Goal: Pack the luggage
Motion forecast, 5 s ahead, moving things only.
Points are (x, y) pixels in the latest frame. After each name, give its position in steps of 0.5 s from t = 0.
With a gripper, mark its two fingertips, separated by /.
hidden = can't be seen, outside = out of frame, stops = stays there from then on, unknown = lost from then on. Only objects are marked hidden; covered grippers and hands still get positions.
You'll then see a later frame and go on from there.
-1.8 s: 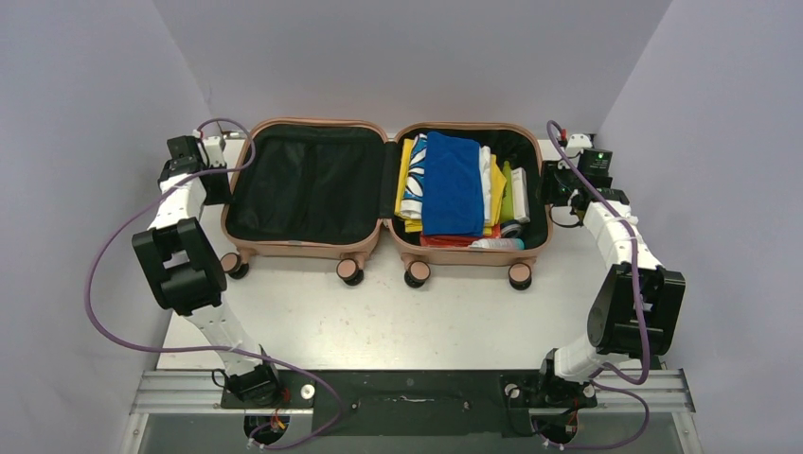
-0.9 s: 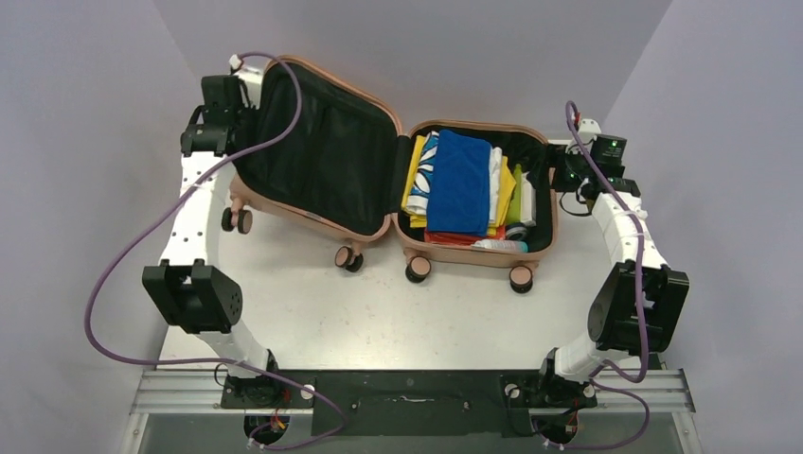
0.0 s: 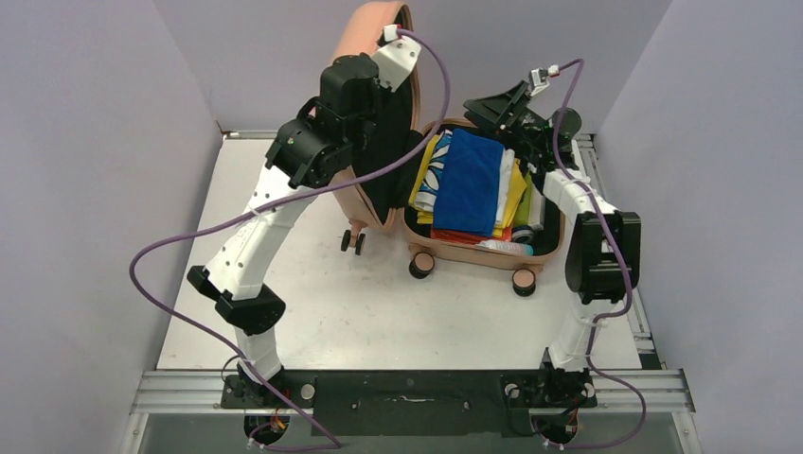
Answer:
pink hard-shell suitcase: (439, 161) (447, 161) (454, 161) (462, 161) (469, 165) (476, 170) (478, 170) (477, 170) (478, 177) stops
robot's left gripper: (360, 88)/(362, 89) (424, 97)/(426, 99) (462, 108)/(481, 126) (454, 83)/(491, 116) (468, 87)/(501, 119) (361, 78)/(398, 92) (359, 163)/(389, 170) (359, 164)/(389, 170) (362, 168)/(391, 173) (373, 174)/(400, 178) (375, 175)/(402, 179)
robot's right gripper: (464, 104)/(464, 112) (439, 78)/(430, 85) (475, 84)/(465, 93) (471, 116)/(474, 126) (469, 131)/(476, 141) (523, 164)/(534, 178) (538, 178)/(561, 185) (562, 181)/(595, 178) (590, 197)/(624, 187) (603, 230)/(636, 212) (587, 211)/(622, 208)

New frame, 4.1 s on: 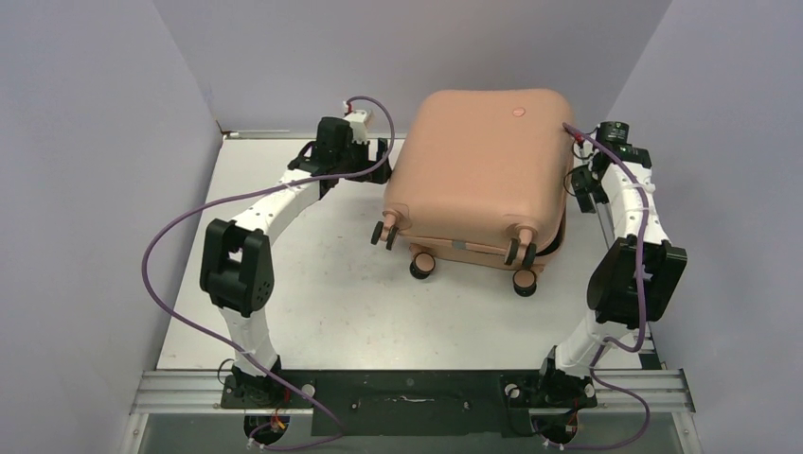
pink hard-shell suitcase: (478, 179) (476, 179) (474, 179) (472, 179) (471, 179) (469, 179) (467, 179) (465, 179) stops
robot's left gripper: (363, 170)/(392, 174) (373, 174)/(401, 178) (376, 177)/(404, 180) (378, 183)/(405, 187) (374, 187)/(400, 190) (343, 212)/(370, 216) (338, 213)/(365, 214) (344, 202)/(372, 203) (345, 200)/(374, 200) (347, 199)/(376, 200) (350, 182)/(375, 194)
robot's right gripper: (595, 210)/(630, 198) (603, 230)/(636, 213) (574, 200)/(606, 202) (559, 200)/(583, 208) (548, 201)/(558, 202) (505, 178)/(519, 176) (504, 154)/(528, 146) (509, 158)/(533, 154) (511, 136)/(535, 133) (510, 120)/(539, 116) (528, 143)/(559, 138)

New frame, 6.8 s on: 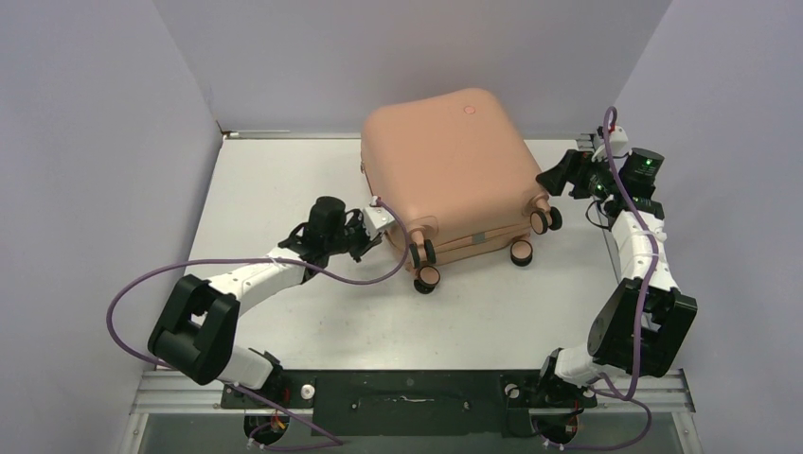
robot's left gripper: (381, 239)/(381, 239) (372, 222)/(387, 247) (378, 224)/(387, 244) (381, 228)/(386, 242) (385, 233)/(385, 233) (387, 241)/(387, 241) (396, 254)/(396, 254) (400, 257)/(400, 257) (400, 257)/(400, 257) (408, 273)/(408, 273) (435, 286)/(435, 286)
robot's right gripper: (538, 177)/(564, 175) (538, 176)/(563, 175) (538, 177)/(563, 176) (538, 176)/(563, 175) (538, 176)/(562, 175) (536, 176)/(560, 175) (529, 176)/(551, 175) (545, 173)/(569, 175) (560, 186)/(587, 197) (536, 193)/(562, 202) (536, 183)/(562, 191)

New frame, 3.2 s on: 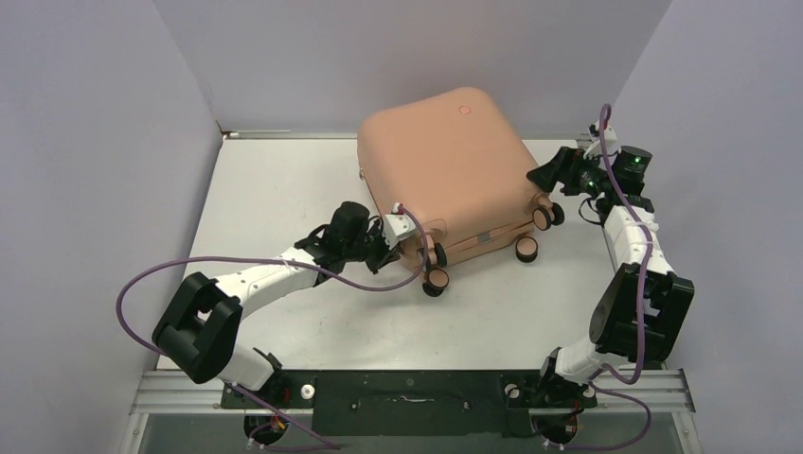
pink hard-shell suitcase: (452, 178) (449, 178) (446, 179) (443, 179) (440, 180) (438, 180) (435, 180) (432, 181) (429, 181) stops
robot's left gripper: (400, 256)/(400, 256) (400, 256)/(400, 256) (402, 263)/(402, 263) (419, 282)/(419, 282) (443, 288)/(446, 296) (439, 261)/(441, 289) (350, 164)/(376, 177) (327, 137)/(357, 141) (333, 131)/(363, 137) (338, 138)/(364, 144) (344, 137)/(368, 144)
robot's right gripper: (528, 175)/(551, 174) (562, 177)/(589, 186) (540, 197)/(565, 207) (535, 189)/(560, 198) (539, 182)/(565, 188) (568, 193)/(599, 199) (562, 175)/(593, 181) (608, 179)/(644, 186) (582, 229)/(617, 231) (567, 231)/(601, 232) (549, 207)/(581, 208)

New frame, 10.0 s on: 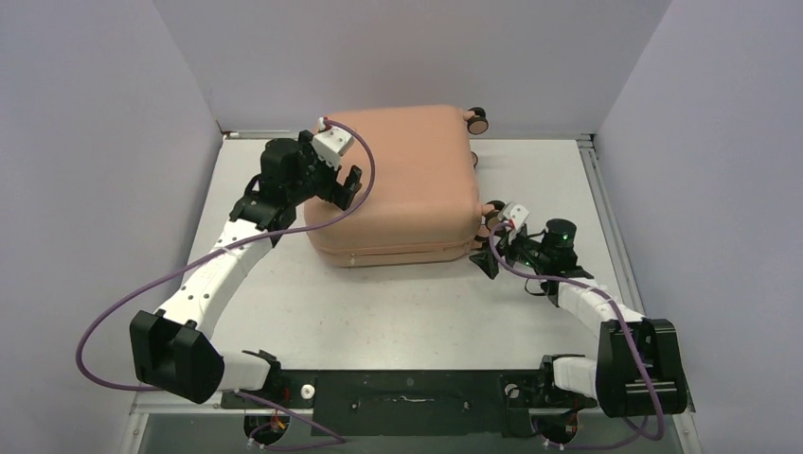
robot's left gripper: (329, 161)/(359, 183) (312, 158)/(345, 176) (304, 159)/(338, 175) (290, 159)/(324, 171) (234, 158)/(272, 158) (250, 173)/(284, 174) (254, 176)/(287, 175) (255, 181)/(288, 180) (271, 195)/(304, 194) (281, 200)/(313, 199) (281, 194)/(314, 192)
robot's right gripper: (471, 254)/(489, 230) (462, 249)/(485, 231) (465, 245)/(472, 239) (459, 263)/(471, 242) (460, 276)/(467, 253) (484, 277)/(490, 256) (482, 278)/(480, 251) (470, 249)/(478, 223) (479, 221)/(494, 201) (490, 198)/(510, 181) (491, 246)/(506, 225)

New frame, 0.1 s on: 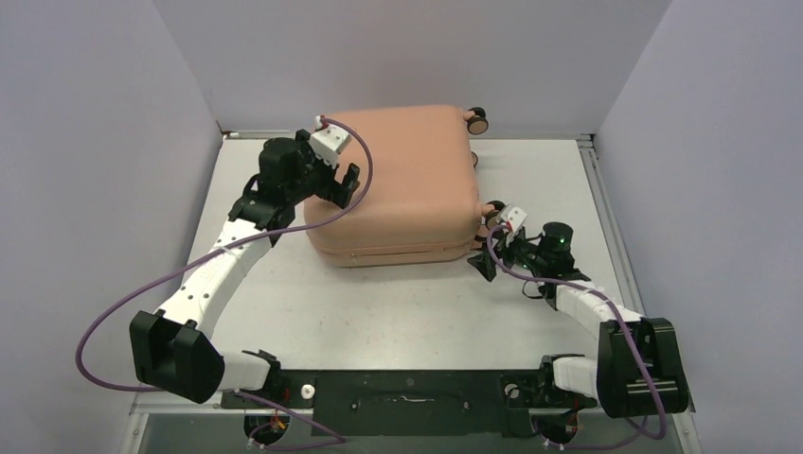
robot's left gripper: (326, 160)/(357, 182) (310, 158)/(343, 176) (304, 159)/(337, 175) (282, 158)/(317, 168) (235, 158)/(272, 158) (251, 173)/(285, 173) (254, 176)/(287, 175) (255, 183)/(288, 182) (272, 196)/(304, 195) (281, 199)/(313, 198) (281, 194)/(314, 192)
robot's right gripper: (469, 257)/(488, 233) (462, 249)/(484, 232) (463, 248)/(471, 240) (459, 265)/(471, 244) (461, 277)/(467, 253) (490, 279)/(496, 257) (478, 273)/(478, 246) (472, 245)/(480, 219) (480, 218)/(496, 198) (491, 199)/(511, 181) (488, 253)/(503, 232)

